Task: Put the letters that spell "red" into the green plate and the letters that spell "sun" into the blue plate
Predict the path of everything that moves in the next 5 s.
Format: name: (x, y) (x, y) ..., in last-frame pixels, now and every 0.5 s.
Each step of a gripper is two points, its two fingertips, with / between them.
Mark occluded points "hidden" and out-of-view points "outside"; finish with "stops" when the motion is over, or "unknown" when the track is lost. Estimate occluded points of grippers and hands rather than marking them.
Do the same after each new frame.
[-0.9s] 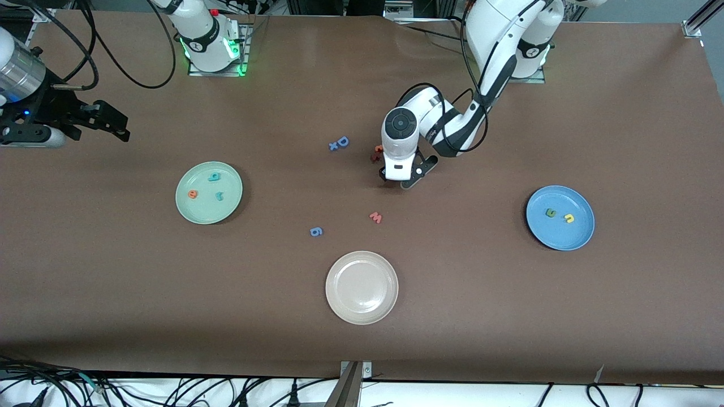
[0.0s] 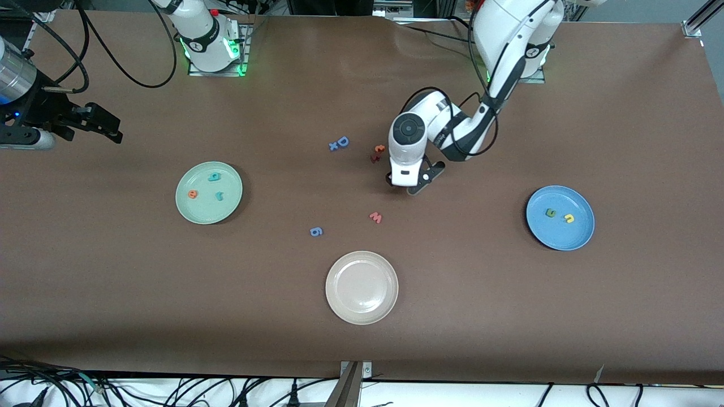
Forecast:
robot's left gripper: (403, 173)/(405, 172) (456, 183)/(458, 182) (531, 200)/(534, 200) (536, 206)/(542, 206) (529, 208)/(554, 209) (539, 202)/(571, 204) (550, 179)/(593, 183) (570, 171)/(616, 174) (604, 168)/(649, 178) stops

